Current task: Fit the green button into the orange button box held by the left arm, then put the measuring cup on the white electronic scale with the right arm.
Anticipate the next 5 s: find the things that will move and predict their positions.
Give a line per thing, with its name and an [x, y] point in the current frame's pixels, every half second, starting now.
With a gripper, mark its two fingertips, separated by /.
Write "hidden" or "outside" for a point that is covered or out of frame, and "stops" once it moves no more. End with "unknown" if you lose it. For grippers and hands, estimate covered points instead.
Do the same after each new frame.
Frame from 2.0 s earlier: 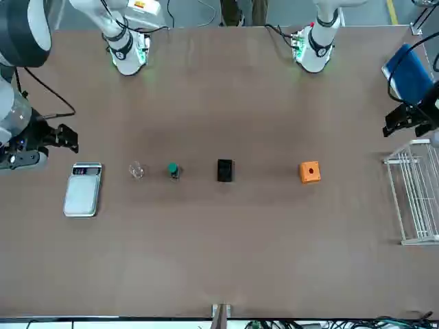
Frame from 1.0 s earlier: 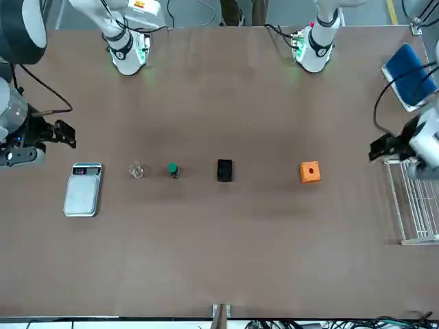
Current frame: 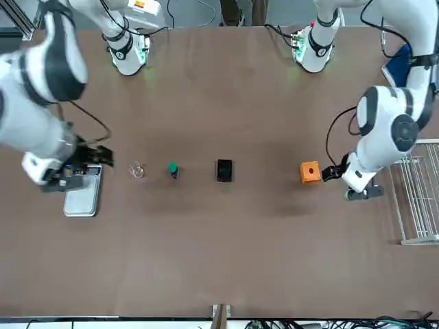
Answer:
green push button: [174, 170] [174, 170] [174, 170] [174, 170] [174, 170] [174, 170] [174, 170] [174, 171] [188, 170] [211, 165] hidden
left gripper: [112, 167]/[112, 159] [165, 167]/[171, 160] [170, 161]/[179, 157] [172, 165]/[182, 160] [173, 168]/[184, 163] [172, 171]/[183, 166] [171, 174]/[181, 169] [172, 174]/[179, 169] [186, 171]/[193, 167] [212, 167]/[219, 163] [221, 169]/[229, 165]
right gripper: [322, 174]/[324, 182] [309, 169]/[315, 176] [303, 169]/[313, 175] [302, 172]/[315, 176] stops

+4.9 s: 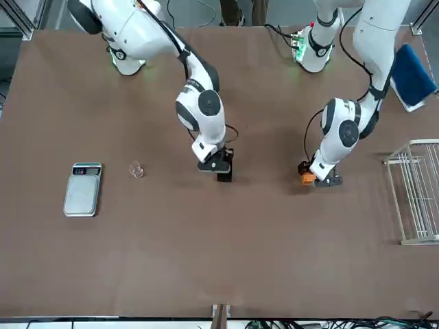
orange button box: [310, 172] [310, 173] [313, 178] [312, 182] [311, 185] [299, 185] [281, 184] hidden [230, 167] stops
left gripper: [221, 169]/[228, 165] [224, 169]/[231, 165] [224, 169]/[231, 165] [223, 170]/[231, 165] [223, 170]/[231, 166] [222, 170]/[234, 165] [211, 171]/[223, 166] [175, 165]/[187, 161] [130, 140]/[137, 135] [84, 118]/[89, 112] [64, 119]/[68, 113]
right gripper: [300, 171]/[316, 175] [301, 173]/[317, 176] [304, 177]/[320, 181] [303, 181]/[319, 184] [301, 184]/[318, 187] [289, 184]/[306, 188] [271, 183]/[288, 186] [253, 179]/[270, 183] [231, 171]/[249, 174] [220, 165]/[237, 168] [218, 165]/[236, 168]

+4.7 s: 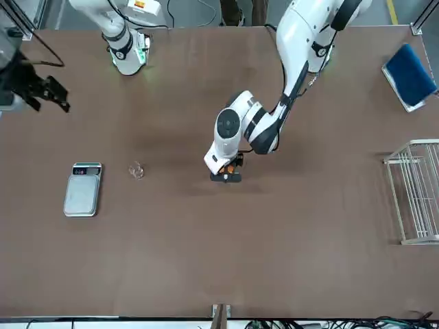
left gripper: [66, 112]/[70, 106] [63, 123]/[67, 117] [61, 134]/[64, 127] [70, 148]/[73, 141] [102, 167]/[105, 159] [127, 175]/[131, 168] [137, 177]/[145, 170] [137, 178]/[147, 171] [134, 177]/[146, 171] stops

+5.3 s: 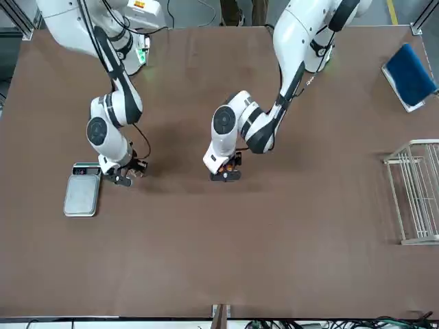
clear measuring cup: [136, 170] [136, 170] [136, 170] [136, 170] [136, 171] [136, 171] [136, 171] [129, 172] [110, 174] [91, 175] [86, 182]
left gripper: [133, 175]/[143, 171] [133, 175]/[143, 171] [133, 175]/[143, 171] [133, 176]/[143, 171] [132, 176]/[142, 171] [133, 176]/[142, 171] [133, 177]/[143, 171] [126, 177]/[135, 171] [107, 178]/[115, 171] [89, 180]/[95, 171] [85, 185]/[90, 177]

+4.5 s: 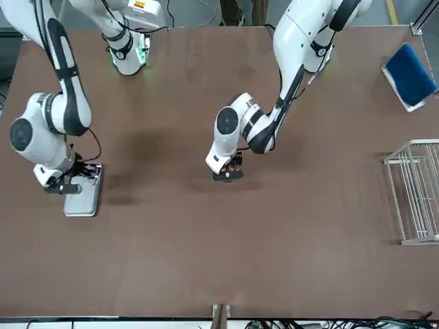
clear measuring cup: [91, 175] [86, 182] [82, 188] [79, 193] stops
left gripper: [89, 180]/[95, 171] [85, 185]/[90, 177] [80, 190]/[86, 183] [76, 195]/[82, 187] [76, 196]/[82, 188] [75, 197]/[83, 187] [75, 198]/[84, 187] [75, 196]/[84, 185] [74, 191]/[82, 181] [71, 171]/[74, 163] [64, 140]/[66, 133]

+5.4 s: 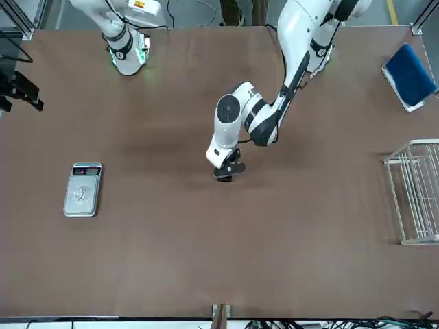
left gripper: [40, 111]/[43, 104] [36, 113]/[39, 106] [37, 110]/[40, 103] [32, 113]/[36, 106] [30, 114]/[34, 106] [32, 120]/[36, 112] [33, 121]/[37, 114] [34, 122]/[37, 115] [35, 123]/[39, 116] [37, 126]/[41, 118] [40, 130]/[43, 123]

